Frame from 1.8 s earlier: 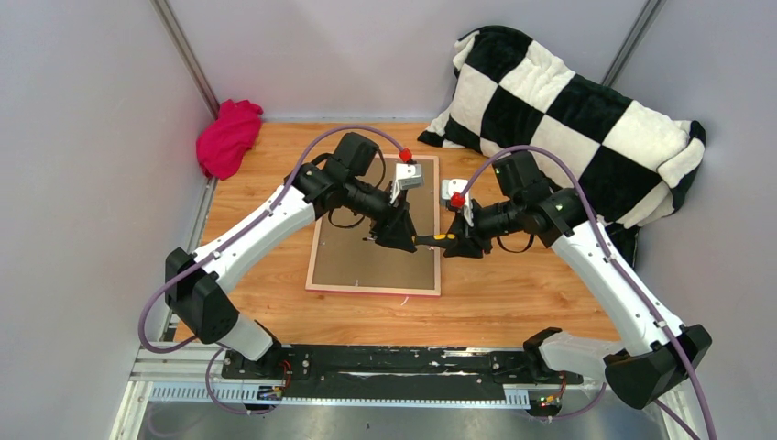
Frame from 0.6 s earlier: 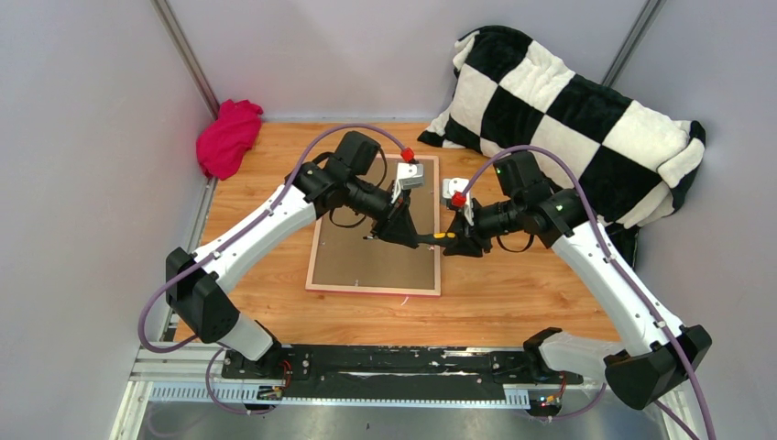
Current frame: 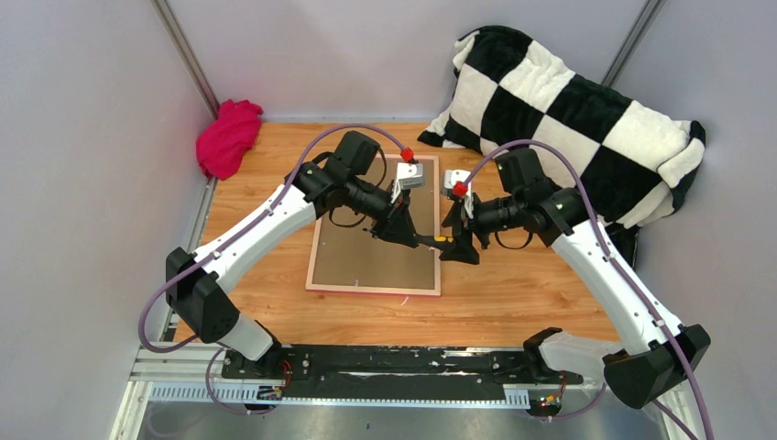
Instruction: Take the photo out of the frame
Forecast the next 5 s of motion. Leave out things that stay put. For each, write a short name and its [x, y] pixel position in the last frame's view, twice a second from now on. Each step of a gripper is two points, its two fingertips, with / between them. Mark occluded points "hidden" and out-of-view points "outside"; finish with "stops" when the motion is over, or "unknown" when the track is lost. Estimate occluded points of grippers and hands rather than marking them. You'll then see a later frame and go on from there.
black and yellow screwdriver: [419, 238] [415, 230] [419, 194] [419, 192] [420, 191] [420, 196] stops
robot's left gripper: [418, 240]/[418, 244] [415, 232]/[415, 236] [415, 196]/[416, 200] [417, 195]/[418, 198] [419, 193]/[420, 196] [418, 199]/[419, 202] [416, 200]/[417, 203] [416, 200]/[417, 203] [416, 202]/[417, 205] [416, 203]/[417, 206] [343, 152]/[365, 176]
robot's right gripper: [440, 256]/[442, 226] [441, 231]/[444, 205] [434, 205]/[439, 183] [431, 194]/[433, 173] [425, 197]/[426, 180] [422, 193]/[422, 186] [420, 204]/[421, 194] [420, 203]/[421, 192] [419, 202]/[420, 195] [419, 203]/[420, 196] [430, 197]/[433, 190]

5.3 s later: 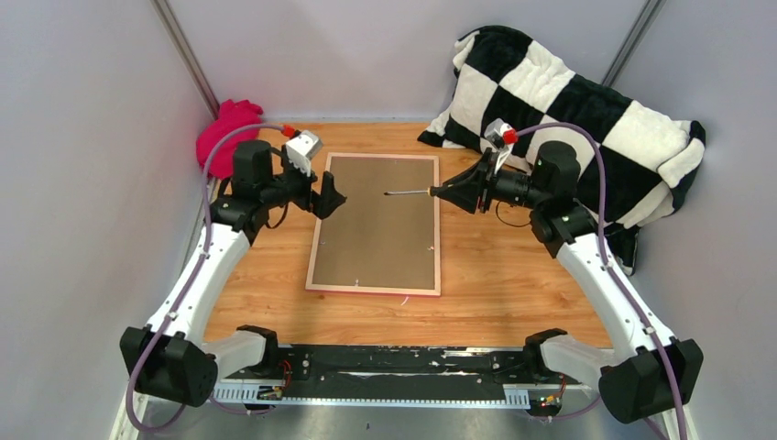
black and yellow screwdriver: [435, 191] [451, 196] [456, 198] [456, 190] [451, 185] [444, 186] [431, 192] [414, 200] [402, 209] [396, 217] [394, 219]
robot's left gripper: [318, 178]/[345, 197] [310, 189]/[338, 204] [311, 188]/[339, 199] [306, 197]/[330, 204] [317, 209]/[328, 211] stops
robot's right gripper: [438, 191]/[442, 184] [453, 195]/[459, 189] [458, 198]/[465, 191] [466, 192]/[475, 187] [449, 184]/[458, 179] [449, 184]/[459, 180] [440, 189]/[450, 185] [432, 194]/[441, 190] [425, 206]/[434, 203] stops

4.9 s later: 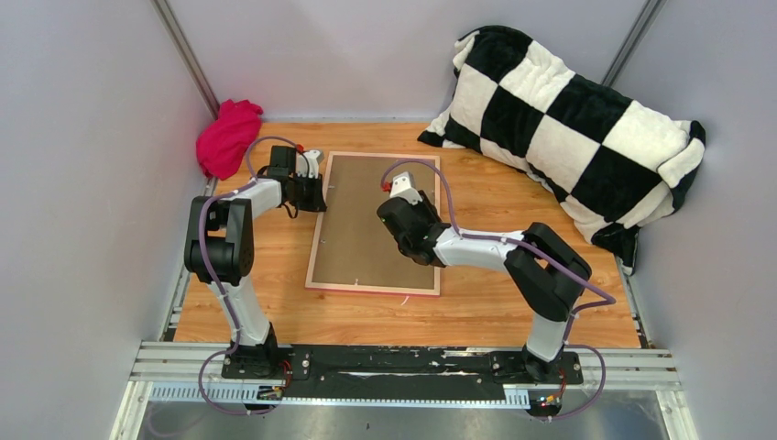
black and yellow screwdriver: [393, 219] [396, 220] [404, 221] [414, 220] [420, 221] [421, 222] [422, 222] [426, 225] [422, 223] [427, 219] [430, 219]
robot's right gripper: [426, 210]/[435, 206] [428, 209]/[436, 206] [435, 215]/[443, 212] [442, 218]/[450, 215] [441, 219]/[450, 216] [442, 226]/[451, 224] [437, 217]/[446, 215] [440, 225]/[449, 223] [439, 225]/[448, 223] [438, 217]/[447, 215] [433, 218]/[442, 215]

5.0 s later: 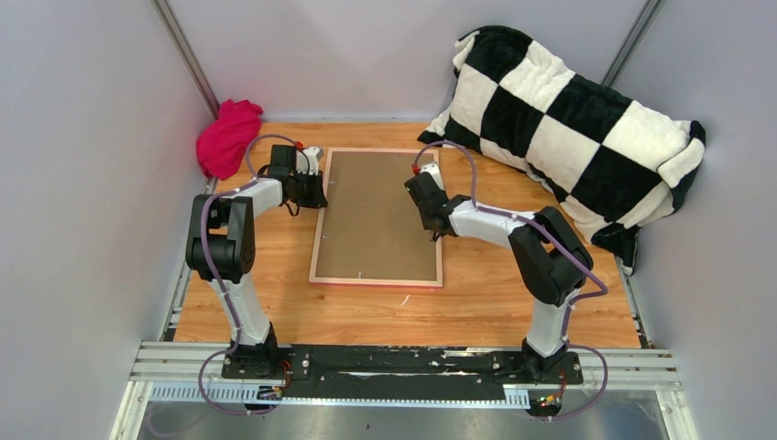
black and yellow screwdriver: [430, 219] [434, 207] [436, 198] [432, 201] [430, 210] [436, 240] [441, 253] [432, 255] [417, 254] [420, 244] [431, 234]
robot's left gripper: [322, 205]/[326, 205] [322, 204]/[326, 205] [322, 205]/[326, 205] [315, 213]/[320, 214] [307, 201]/[325, 207] [306, 205]/[324, 214] [310, 206]/[327, 218] [305, 214]/[324, 225] [303, 214]/[322, 224] [349, 179]/[365, 211] [404, 216]/[404, 247]
robot's right gripper: [433, 218]/[442, 215] [435, 212]/[444, 210] [449, 213]/[459, 211] [447, 211]/[455, 206] [438, 214]/[444, 206] [457, 250]/[460, 240] [462, 272]/[464, 262] [466, 263]/[466, 253] [457, 250]/[456, 240] [454, 240]/[457, 228] [447, 249]/[449, 239]

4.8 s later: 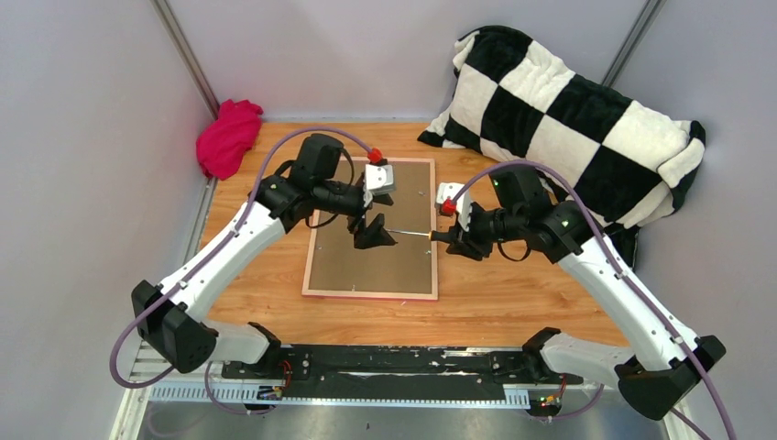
black and yellow screwdriver: [431, 235] [432, 233] [436, 230] [437, 223] [436, 221] [435, 221] [434, 221] [434, 225] [436, 239] [433, 251] [422, 262]
robot's left gripper: [393, 205]/[396, 242] [410, 244]/[410, 244] [415, 245]/[415, 246] [417, 244]/[417, 245] [416, 244]/[416, 245] [415, 245]/[415, 246] [414, 246]/[414, 246] [413, 243]/[413, 246] [350, 170]/[370, 196] [297, 199]/[326, 212] [296, 205]/[323, 218]
robot's right gripper: [447, 249]/[450, 238] [447, 249]/[448, 238] [449, 241]/[451, 233] [443, 221]/[444, 214] [440, 218]/[441, 211] [438, 219]/[440, 211] [436, 221]/[437, 211] [435, 219]/[436, 212] [445, 222]/[450, 214] [433, 249]/[437, 238] [433, 261]/[434, 250]

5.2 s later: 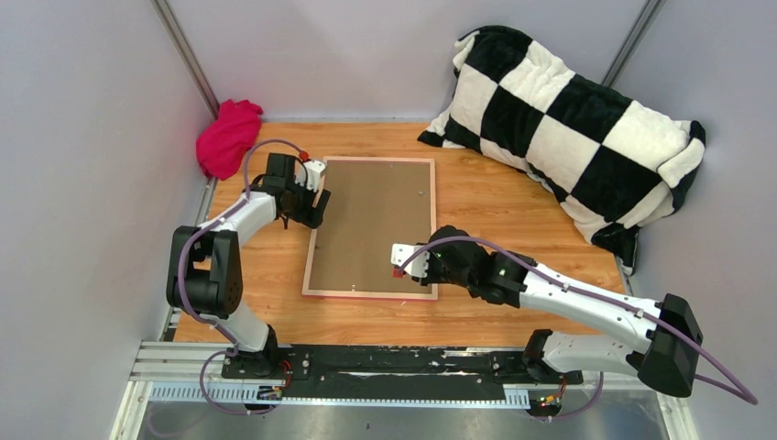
black and yellow screwdriver: [416, 267] [422, 268] [430, 269] [424, 272] [414, 276] [411, 279] [409, 281] [408, 283] [407, 287] stops
robot's left gripper: [299, 210]/[322, 221] [309, 221]/[320, 226] [315, 224]/[320, 226] stops

